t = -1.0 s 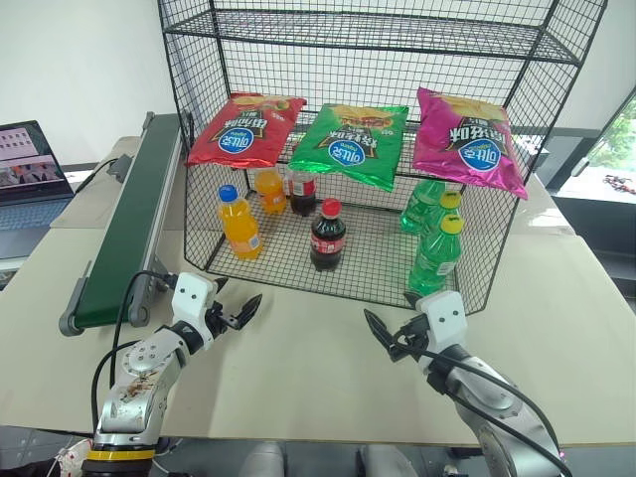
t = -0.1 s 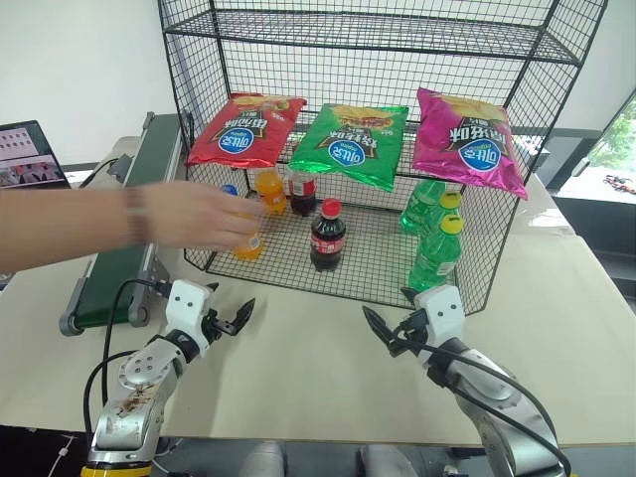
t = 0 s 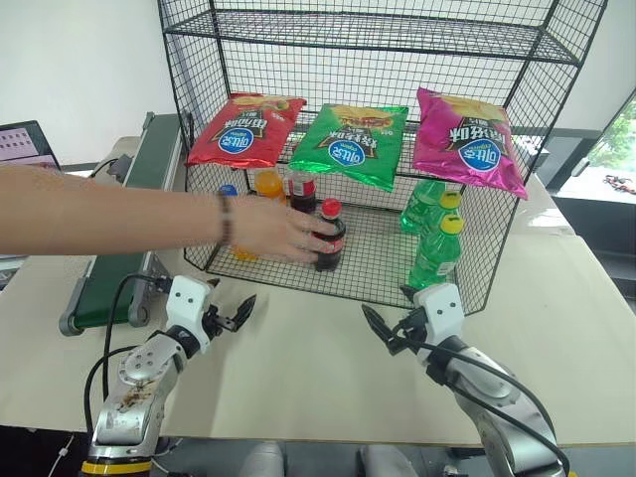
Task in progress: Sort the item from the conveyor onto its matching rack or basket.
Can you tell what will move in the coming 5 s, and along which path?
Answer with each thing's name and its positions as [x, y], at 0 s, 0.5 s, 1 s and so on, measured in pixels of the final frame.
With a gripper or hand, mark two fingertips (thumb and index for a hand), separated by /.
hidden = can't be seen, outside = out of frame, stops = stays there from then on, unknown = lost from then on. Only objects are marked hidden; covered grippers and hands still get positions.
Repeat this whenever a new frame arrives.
red-capped cola bottle: [327, 238] [141, 147] [142, 93] [140, 109] [134, 127] [121, 154] [108, 180] [97, 208] [92, 233] [87, 258] [251, 244]
left gripper: [220, 278]/[256, 294] [227, 276]/[261, 293] [222, 278]/[258, 294] [207, 276]/[244, 290] [57, 248]/[115, 243] [46, 251]/[104, 243] [36, 253]/[92, 243] [37, 254]/[91, 243] [52, 253]/[104, 244] [68, 252]/[116, 245] [238, 236]/[277, 255]
right gripper: [361, 304]/[399, 286] [360, 301]/[399, 283] [354, 291]/[392, 273] [355, 288]/[391, 267] [291, 286]/[309, 240] [275, 276]/[290, 224] [258, 265]/[271, 209] [251, 259]/[264, 202] [256, 256]/[270, 200] [261, 252]/[276, 198] [314, 274]/[344, 237]
human hand: [310, 215]/[338, 230] [141, 134]/[167, 143] [134, 74]/[154, 76] [132, 87]/[152, 86] outside outside outside outside outside outside outside

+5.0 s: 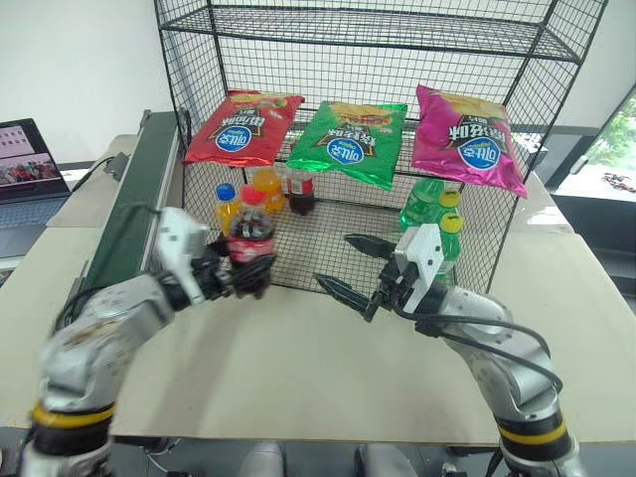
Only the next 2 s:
red-capped cola bottle: [251, 244] [317, 227] [318, 236] stops
left gripper: [238, 236]/[277, 255] [306, 225]/[338, 234] [305, 230]/[340, 241] [287, 235]/[316, 256] [226, 275]/[261, 291]
right gripper: [314, 274]/[344, 237] [332, 286]/[371, 259] [342, 260]/[384, 236] [335, 257]/[377, 232] [359, 296]/[397, 277]

